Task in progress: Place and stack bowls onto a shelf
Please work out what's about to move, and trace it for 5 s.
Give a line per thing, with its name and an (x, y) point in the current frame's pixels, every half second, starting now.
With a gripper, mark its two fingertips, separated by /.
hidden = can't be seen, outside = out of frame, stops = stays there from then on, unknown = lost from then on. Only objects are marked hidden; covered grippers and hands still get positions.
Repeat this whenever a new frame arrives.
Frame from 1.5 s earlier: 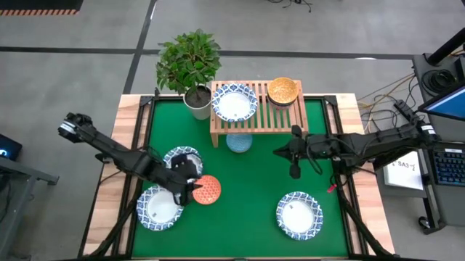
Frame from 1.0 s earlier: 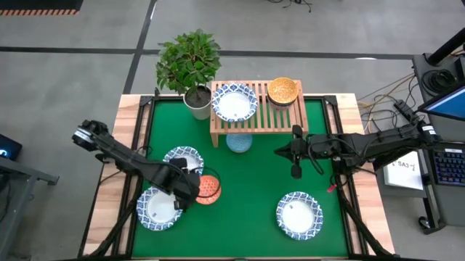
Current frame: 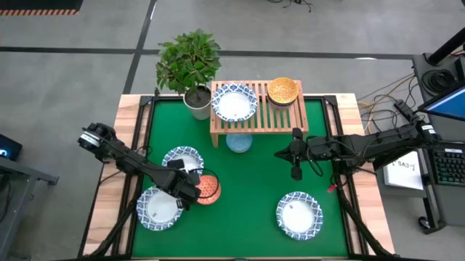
blue patterned white plate: (182, 164) (191, 159) (199, 155) (210, 145) (230, 113) (235, 91) (236, 95) (237, 98) stops
robot's left gripper: (185, 180)/(187, 187) (186, 183)/(186, 183) (184, 175)/(184, 175) (205, 164)/(205, 164) (223, 130)/(223, 130) (227, 110)/(227, 110) (227, 109)/(228, 110) (231, 112)/(231, 113) (231, 109)/(231, 115) (226, 103)/(228, 114) (239, 113)/(240, 117)
robot's right gripper: (274, 155)/(274, 155) (274, 161)/(274, 161) stops

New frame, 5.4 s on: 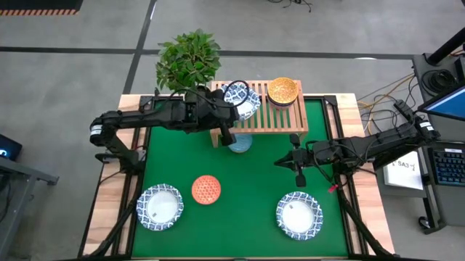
robot's left gripper: (238, 115)/(238, 115) (235, 118)/(235, 118) (232, 121)/(232, 121) (240, 114)/(240, 114) (236, 118)/(236, 118) (227, 118)/(227, 118) (236, 129)/(236, 129) (232, 143)/(232, 143) (217, 139)/(217, 139) (209, 138)/(209, 138) (207, 141)/(207, 141)
robot's right gripper: (274, 164)/(274, 164) (274, 164)/(274, 164) (274, 164)/(274, 164) (274, 164)/(274, 164) (274, 164)/(274, 164) (274, 164)/(274, 164) (274, 164)/(274, 164) (271, 166)/(271, 166) (260, 172)/(260, 172) (250, 165)/(250, 165) (242, 164)/(242, 164)

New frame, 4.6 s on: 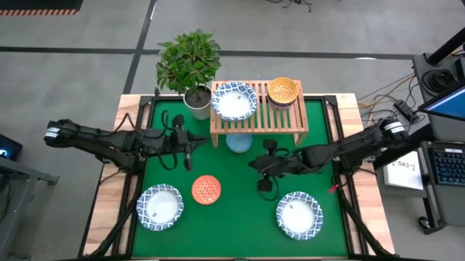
blue bowl: (239, 141) (239, 141) (239, 141) (239, 140) (239, 138) (239, 137) (240, 140) (241, 146) (242, 156) (259, 138) (282, 97)
robot's right gripper: (248, 164)/(248, 164) (242, 164)/(242, 164) (239, 164)/(239, 162) (239, 157)/(240, 152) (238, 153)/(239, 149) (238, 148)/(239, 144) (238, 151)/(238, 147) (238, 157)/(238, 157) (242, 176)/(242, 175) (251, 155)/(251, 154) (275, 107)/(276, 107)

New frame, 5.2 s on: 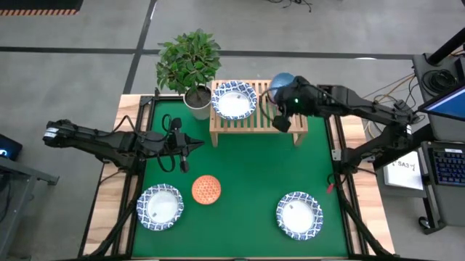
robot's right gripper: (275, 102)/(275, 102) (279, 97)/(279, 97) (275, 101)/(275, 101) (278, 97)/(278, 97) (275, 99)/(276, 96) (278, 96)/(281, 92) (268, 80)/(268, 79) (266, 84)/(266, 84) (267, 85)/(267, 85) (272, 77)/(272, 77) (271, 76)/(271, 76)

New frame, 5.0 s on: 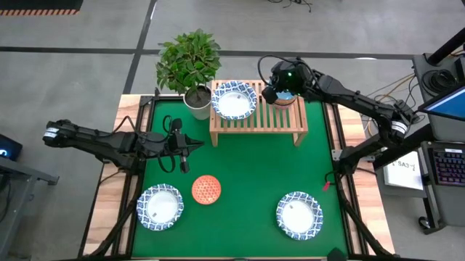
blue patterned white plate: (160, 207) (160, 207) (160, 207) (160, 207) (160, 207) (160, 207) (160, 206) (160, 205) (174, 185) (222, 142) (231, 97)
robot's left gripper: (205, 143)/(205, 143) (204, 143)/(204, 143) (203, 163)/(203, 163) (195, 202)/(195, 202) (177, 211)/(179, 214) (176, 211)/(181, 218) (180, 212)/(182, 214) (179, 220)/(179, 220) (184, 204)/(184, 204) (220, 166)/(220, 166) (231, 119)/(231, 119)
robot's right gripper: (271, 76)/(271, 76) (271, 90)/(271, 90) (271, 150)/(271, 150) (272, 162)/(272, 162) stops

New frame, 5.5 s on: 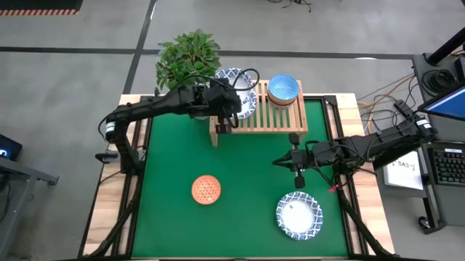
robot's left gripper: (233, 107)/(233, 107) (236, 105)/(237, 108) (234, 99)/(235, 104) (237, 112)/(238, 117) (231, 144)/(231, 146) (206, 179)/(206, 179) (199, 173)/(199, 178) (201, 175)/(203, 183) (214, 172)/(215, 179) (218, 156)/(219, 165) (203, 154)/(205, 162)
robot's right gripper: (272, 163)/(272, 163) (272, 163)/(272, 163) (272, 163)/(272, 163) (272, 163)/(272, 163) (272, 163)/(272, 163) (266, 168)/(266, 168) (259, 172)/(259, 172) (259, 173)/(259, 173) (254, 172)/(254, 172) (239, 178)/(239, 178) (227, 185)/(228, 185)

